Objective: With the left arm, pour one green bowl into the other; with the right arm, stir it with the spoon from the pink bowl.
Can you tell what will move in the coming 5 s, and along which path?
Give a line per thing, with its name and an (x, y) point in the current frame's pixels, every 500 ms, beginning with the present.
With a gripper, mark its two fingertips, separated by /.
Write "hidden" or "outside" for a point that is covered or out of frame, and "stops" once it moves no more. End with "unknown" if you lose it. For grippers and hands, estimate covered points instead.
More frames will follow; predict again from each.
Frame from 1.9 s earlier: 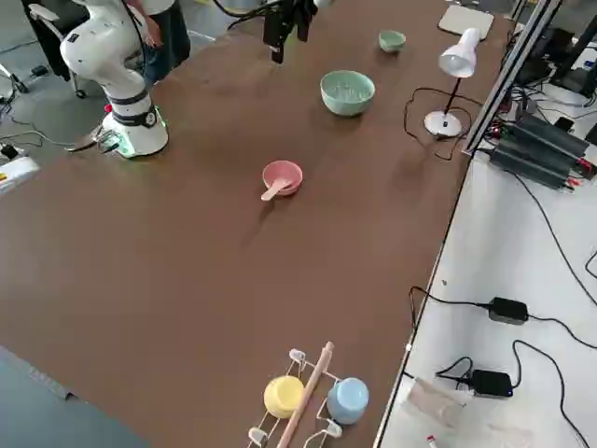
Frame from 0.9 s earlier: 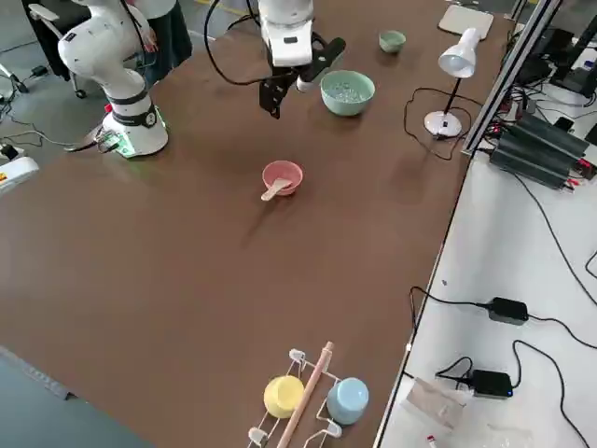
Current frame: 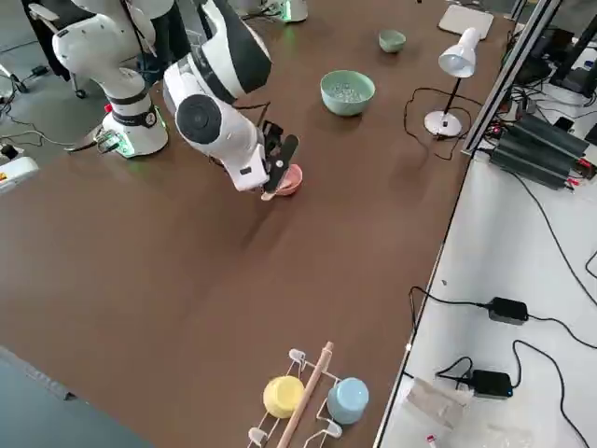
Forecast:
small green bowl: (392, 41) (392, 41) (392, 41) (392, 41) (393, 41) (396, 37) (408, 19) (420, 1) (410, 6) (400, 11) (396, 25)
robot's left gripper: outside (405, 21)/(407, 15) (400, 26)/(402, 22) (395, 32)/(398, 28) (394, 37)/(396, 35) (399, 34)/(399, 33) (416, 6)/(416, 6) outside outside (396, 2)/(396, 1) (395, 16)/(394, 15)
robot's right gripper: (264, 177)/(279, 145) (259, 198)/(275, 169) (257, 213)/(271, 186) (262, 216)/(272, 189) (259, 211)/(267, 189) (260, 209)/(267, 191) (262, 204)/(268, 189) (263, 201)/(267, 190) (264, 198)/(267, 188) (266, 194)/(267, 191) (267, 192)/(267, 191)

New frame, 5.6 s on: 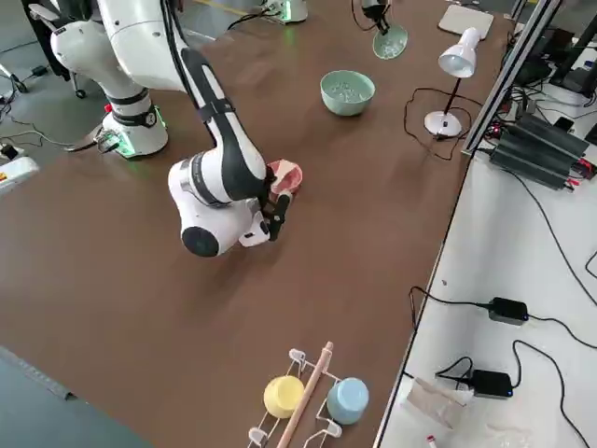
small green bowl: (390, 42) (383, 49) (377, 52) (377, 47) (373, 54) (380, 47) (390, 36) (400, 26) (409, 18) (417, 10) (421, 7)
pale pink spoon: (281, 174) (284, 164) (287, 156) (287, 155) (287, 154) (288, 153) (289, 153) (289, 152) (311, 114) (333, 75) (346, 56)
robot's left gripper: (385, 32)/(385, 31) (371, 43)/(370, 42) (372, 45)/(371, 44) (371, 39)/(370, 38) (368, 46)/(368, 45) (366, 37)/(366, 37) (367, 37)/(367, 37) (390, 23)/(389, 22) (396, 18)/(395, 18) (406, 4)/(405, 3) outside
robot's right gripper: (273, 180)/(274, 178) (279, 166)/(280, 164) (280, 161)/(281, 159) (280, 160)/(281, 158) (280, 160)/(281, 158) (280, 160)/(281, 158) (280, 160)/(281, 158) (282, 158)/(282, 156) (302, 113)/(303, 112) (330, 65)/(331, 63) (349, 40)/(350, 39)

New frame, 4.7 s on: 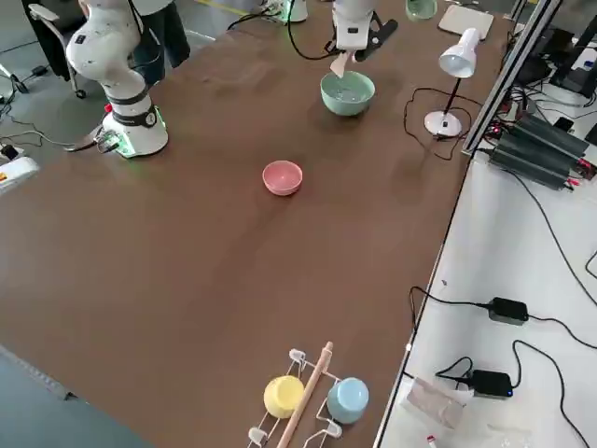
small green bowl: (421, 7) (421, 7) (412, 23) (404, 39) (402, 40) stops
pale pink spoon: (342, 60) (348, 53) (347, 63) (346, 72) (345, 75) (344, 78) (346, 80) (352, 80) (356, 85) (354, 85) (349, 83)
robot's left gripper: outside outside (403, 18)/(403, 17) (399, 31)/(398, 30) (396, 34)/(396, 33) (408, 29)/(403, 19) outside outside outside stops
robot's right gripper: (342, 50)/(344, 49) (350, 36)/(351, 35) (347, 34)/(348, 33) (347, 52)/(348, 51) (346, 61)/(347, 60) (346, 69)/(347, 68) (345, 64)/(346, 63) (352, 64)/(353, 63) (357, 73)/(358, 72) (353, 76)/(354, 76) (347, 71)/(348, 70)

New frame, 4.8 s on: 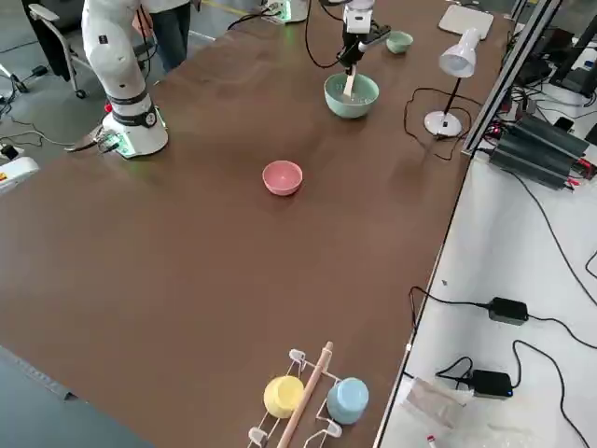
pale pink spoon: (350, 84) (349, 80) (354, 83) (357, 84) (354, 76) (349, 76) (344, 76) (335, 81) (314, 101) (292, 122) (279, 149)
robot's right gripper: (349, 74)/(350, 74) (351, 64)/(352, 63) (354, 67)/(355, 66) (357, 72)/(358, 72) (357, 52)/(359, 51) (357, 39)/(358, 39) (351, 41)/(352, 40) (338, 63)/(340, 62) (311, 84)/(312, 82) (292, 110)/(293, 109) (276, 138)/(277, 136)

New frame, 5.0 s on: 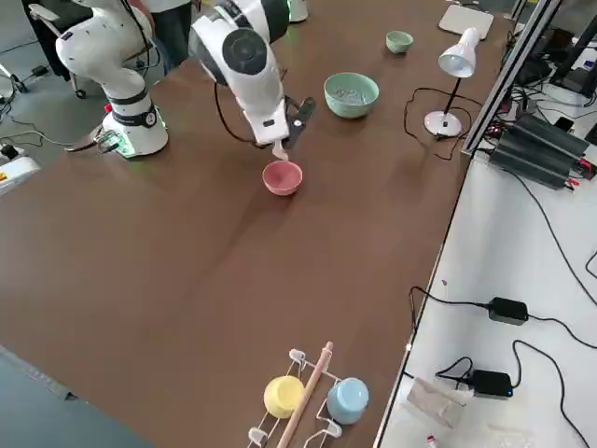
pale pink spoon: (279, 149) (278, 155) (278, 162) (280, 170) (280, 174) (280, 176) (279, 180) (277, 184) stops
robot's right gripper: (276, 138)/(277, 136) (266, 150)/(267, 148) (259, 166)/(260, 164) (265, 172)/(266, 170) (267, 173)/(267, 172) (267, 179)/(268, 177) (268, 184)/(270, 178) (265, 191)/(273, 171) (264, 198)/(273, 172) (266, 202)/(276, 175) (256, 209)/(272, 180)

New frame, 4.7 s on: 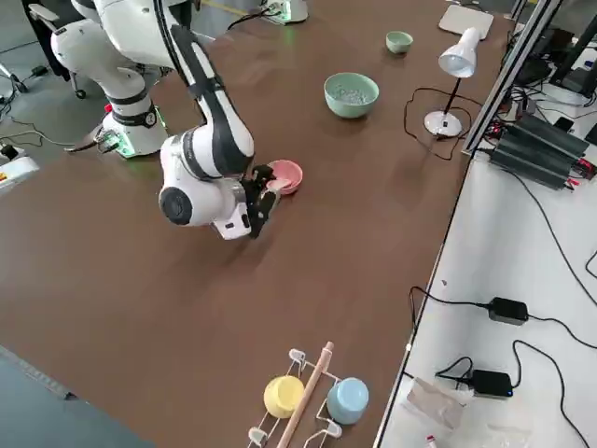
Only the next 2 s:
robot's right gripper: (260, 206)/(273, 178) (254, 204)/(271, 173) (278, 139)/(299, 113) (279, 81)/(300, 60) (278, 53)/(301, 33)

